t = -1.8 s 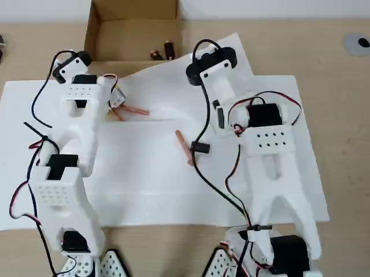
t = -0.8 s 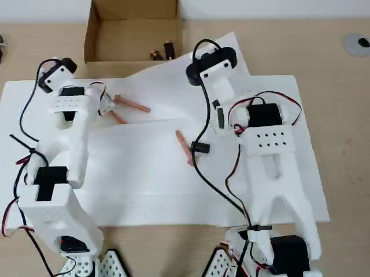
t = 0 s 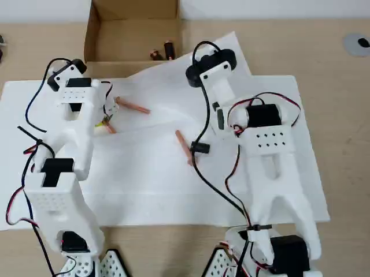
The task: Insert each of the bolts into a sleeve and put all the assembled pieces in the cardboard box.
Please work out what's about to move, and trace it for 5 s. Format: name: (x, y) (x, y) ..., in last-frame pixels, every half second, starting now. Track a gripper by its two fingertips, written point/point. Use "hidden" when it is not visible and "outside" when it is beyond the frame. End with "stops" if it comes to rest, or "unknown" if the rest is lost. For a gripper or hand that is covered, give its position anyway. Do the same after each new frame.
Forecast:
copper bolt: (106, 122) (101, 104) (108, 107) (112, 110) (119, 114) (123, 119) (133, 128) (134, 134) (130, 133) (129, 134) (138, 136)
black sleeve: hidden hidden hidden (218, 147) (164, 152) (148, 159) stops
left gripper: (98, 123)/(106, 117) (94, 100)/(100, 96) (101, 104)/(108, 101) (105, 106)/(114, 104) (111, 109)/(120, 108) (113, 113)/(123, 110) (123, 121)/(134, 118) (125, 126)/(135, 123) (121, 125)/(132, 122) (119, 125)/(131, 123) (128, 126)/(139, 125)
right gripper: (220, 132)/(232, 127) (225, 130)/(237, 126) (220, 142)/(232, 138) (213, 154)/(225, 149) (159, 158)/(170, 151) (143, 165)/(155, 155) stops

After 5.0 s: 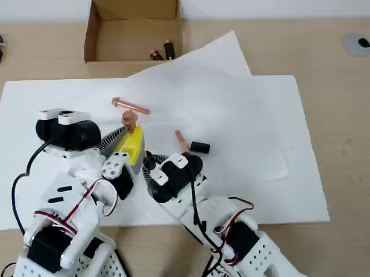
copper bolt: (138, 136) (139, 138) (142, 136) (142, 136) (129, 134) (131, 139) (129, 136) (134, 139) (139, 143) (136, 139) (135, 129)
black sleeve: (149, 160) (149, 160) (148, 161) (149, 160) (148, 161) (148, 161) (149, 161) (151, 158) (154, 156) (160, 149) (157, 147)
left gripper: (128, 126)/(139, 125) (129, 129)/(141, 128) (134, 128)/(143, 128) (134, 126)/(143, 126) (122, 125)/(132, 124) (124, 130)/(134, 129) (122, 126)/(133, 126) (127, 130)/(138, 130) (132, 134)/(143, 134) (128, 128)/(140, 127) (125, 118)/(137, 117)
right gripper: (143, 165)/(155, 155) (143, 165)/(155, 155) (143, 166)/(154, 156) (143, 166)/(155, 156) (143, 166)/(154, 156) (143, 166)/(154, 156) (143, 166)/(155, 156) (146, 163)/(158, 154) (149, 161)/(160, 152) (153, 156)/(166, 147) (150, 152)/(163, 143)

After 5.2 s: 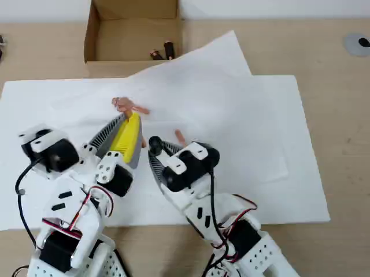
copper bolt: (134, 125) (141, 126) (149, 128) (151, 126) (148, 133) (133, 141) (90, 125) (104, 143) (106, 160) (110, 163) (110, 161)
left gripper: (124, 114)/(136, 113) (130, 115)/(143, 114) (140, 116)/(151, 116) (143, 113)/(153, 115) (142, 122)/(151, 124) (128, 131)/(137, 132) (84, 115)/(91, 114) (99, 136)/(108, 134) (101, 152)/(110, 148) (102, 153)/(114, 147) (100, 150)/(114, 143)

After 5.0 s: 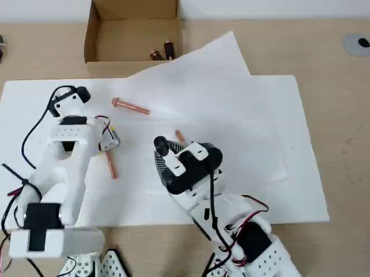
copper bolt: (110, 161) (107, 162) (103, 171) (98, 170) (97, 170) (97, 170) (97, 170) (98, 171) (99, 156) (102, 104) (121, 133)
black sleeve: (161, 145) (162, 146) (162, 144) (162, 144) (171, 142) (171, 142) (171, 142) (171, 142) (170, 141) (164, 140) (154, 152)
left gripper: (100, 150)/(114, 143) (97, 151)/(113, 143) (92, 159)/(110, 153) (92, 158)/(109, 154) (88, 157)/(106, 151) (87, 161)/(108, 159) (88, 162)/(106, 162) (90, 162)/(105, 163) (93, 147)/(103, 147) (90, 97)/(103, 93) (105, 125)/(122, 121)
right gripper: (155, 151)/(168, 141) (156, 152)/(169, 141) (156, 150)/(169, 140) (156, 150)/(169, 140) (164, 148)/(177, 137) (164, 148)/(177, 137) (164, 148)/(177, 137) (164, 148)/(177, 137) (163, 146)/(177, 136) (157, 145)/(171, 135) (148, 158)/(161, 147)

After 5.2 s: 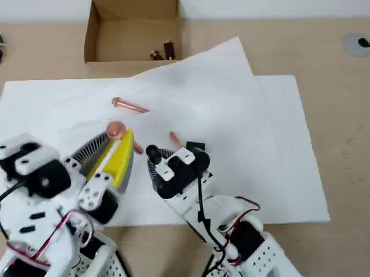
copper bolt: (127, 140) (138, 155) (135, 139) (137, 131) (142, 132) (140, 130) (140, 137) (143, 140) (145, 138) stops
left gripper: (110, 132)/(129, 129) (122, 144)/(141, 142) (120, 128)/(138, 126) (122, 122)/(139, 120) (128, 124)/(144, 121) (125, 123)/(142, 121) (125, 129)/(141, 126) (129, 130)/(145, 128) (132, 127)/(147, 126) stops

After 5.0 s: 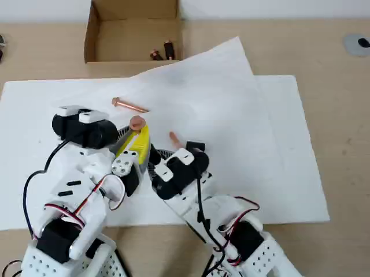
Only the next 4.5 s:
copper bolt: (145, 137) (152, 155) hidden hidden hidden hidden hidden hidden (156, 55) (156, 54)
black sleeve: (153, 155) (154, 159) hidden hidden hidden hidden (150, 57) stops
left gripper: (132, 126)/(146, 125) (137, 136)/(157, 137) (114, 135)/(132, 131) (91, 134)/(108, 126) (75, 134)/(90, 122) (83, 139)/(99, 129) (86, 140)/(103, 131) (82, 144)/(98, 136) (80, 138)/(97, 127) (96, 133)/(115, 107)
right gripper: (147, 161)/(160, 150) (148, 162)/(160, 151) (156, 125)/(168, 116) (163, 88)/(175, 81) (167, 57)/(179, 52) (157, 53)/(167, 47) (152, 54)/(176, 36) (151, 56)/(192, 19) (165, 64)/(205, 25) (188, 138)/(207, 128)

